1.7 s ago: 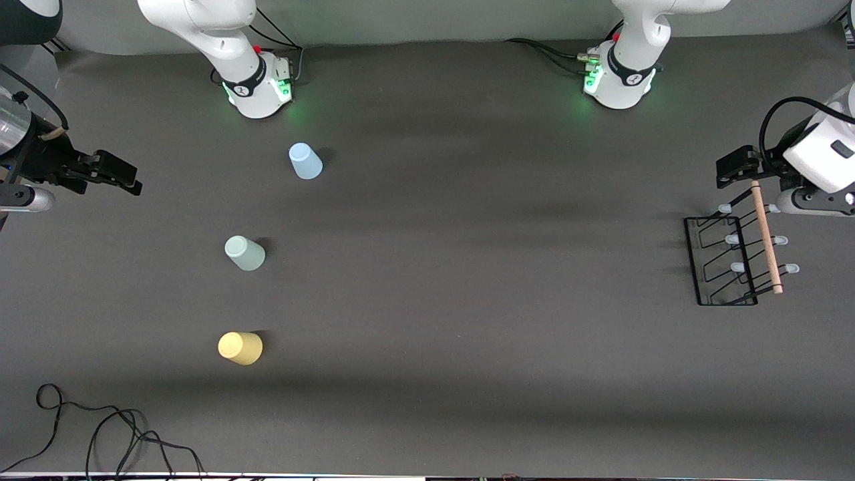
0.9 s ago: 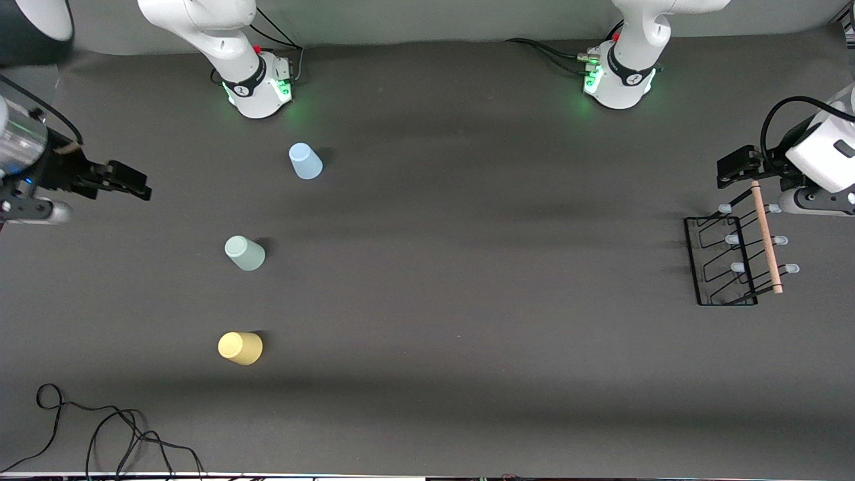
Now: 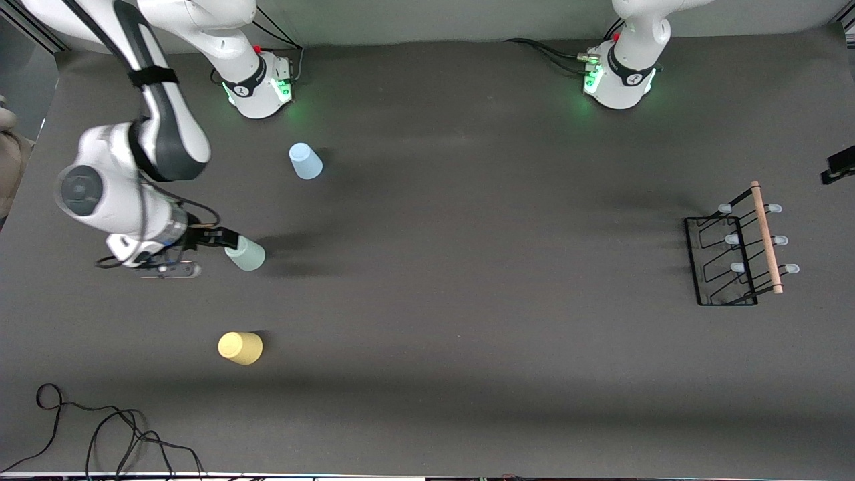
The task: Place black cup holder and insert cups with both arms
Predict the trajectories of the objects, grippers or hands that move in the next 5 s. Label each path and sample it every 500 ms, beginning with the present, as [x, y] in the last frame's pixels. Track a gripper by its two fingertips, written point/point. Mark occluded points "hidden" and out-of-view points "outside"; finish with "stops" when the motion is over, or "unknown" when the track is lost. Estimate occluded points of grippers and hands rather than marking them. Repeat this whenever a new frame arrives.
black wire cup holder with wooden handle: [736, 251] [736, 251] [740, 250] [757, 246] [772, 242] [698, 246] [546, 237] [481, 237] [419, 237] [402, 237] [402, 237]
pale green cup: [244, 253] [244, 253] [242, 252] [229, 247] [216, 243] [215, 248] [216, 246] [226, 239] [235, 233] [267, 225] [312, 217]
robot's left gripper: [826, 179]/outside [769, 210]/[816, 211] [745, 227]/[787, 229] [755, 230]/[767, 231] [802, 220]/[811, 220] [717, 222]/[725, 222] [542, 213]/[550, 212] [417, 209]/[424, 208] [393, 209]/[399, 208] [386, 210]/[403, 209] [403, 223]/[445, 220]
robot's right gripper: [197, 246]/[235, 246] [217, 243]/[252, 242] [225, 246]/[249, 245] [205, 237]/[231, 237] [194, 231]/[224, 231] [193, 237]/[223, 237] [194, 235]/[224, 235] [188, 232]/[218, 233] [209, 228]/[238, 227] [247, 209]/[276, 208] [296, 202]/[324, 202]

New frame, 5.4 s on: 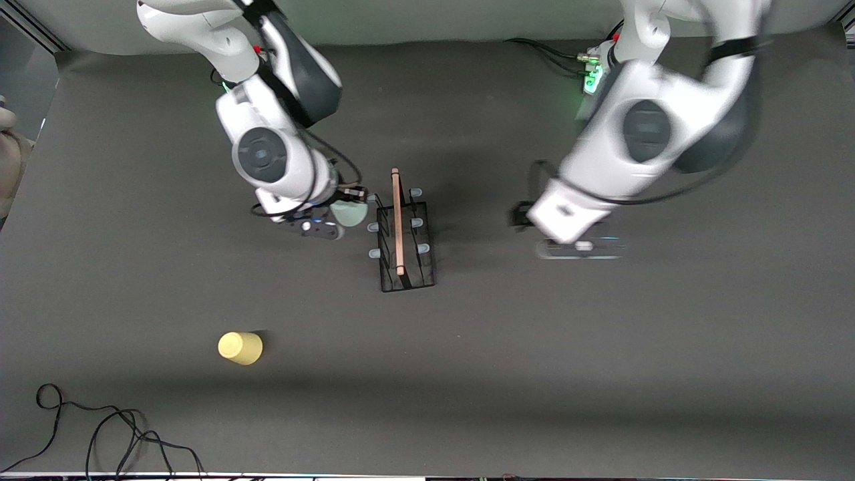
pale green cup: [349, 210] [371, 211] stops
yellow cup: [240, 347] [240, 347] [240, 347] [240, 347] [240, 347] [242, 348] [246, 350] [260, 340] [307, 300] [358, 273] [370, 265]
robot's left gripper: [517, 228]/[563, 227] [653, 207]/[699, 212] [698, 190]/[751, 193] [715, 180]/[772, 184] stops
robot's right gripper: [330, 193]/[357, 199] [355, 192]/[380, 198] [343, 196]/[380, 206] [249, 266]/[289, 271] [198, 320]/[237, 325] [212, 334]/[248, 341] [227, 338]/[253, 342] [238, 330]/[262, 333] [289, 286]/[315, 290] [350, 252]/[376, 258] [357, 246]/[383, 251]

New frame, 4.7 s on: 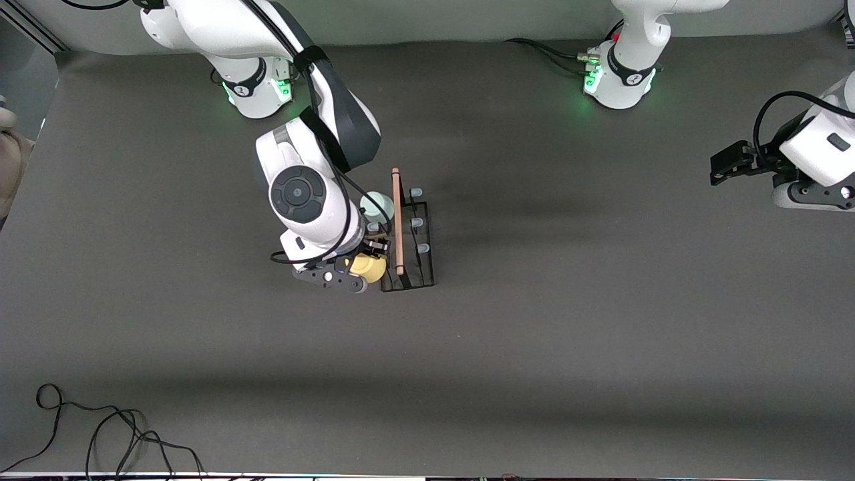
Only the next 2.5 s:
robot's right gripper: [351, 249]/[377, 254] [360, 244]/[389, 250] [321, 258]/[362, 267] [237, 259]/[280, 270] [189, 243]/[234, 253] [141, 213]/[188, 221]

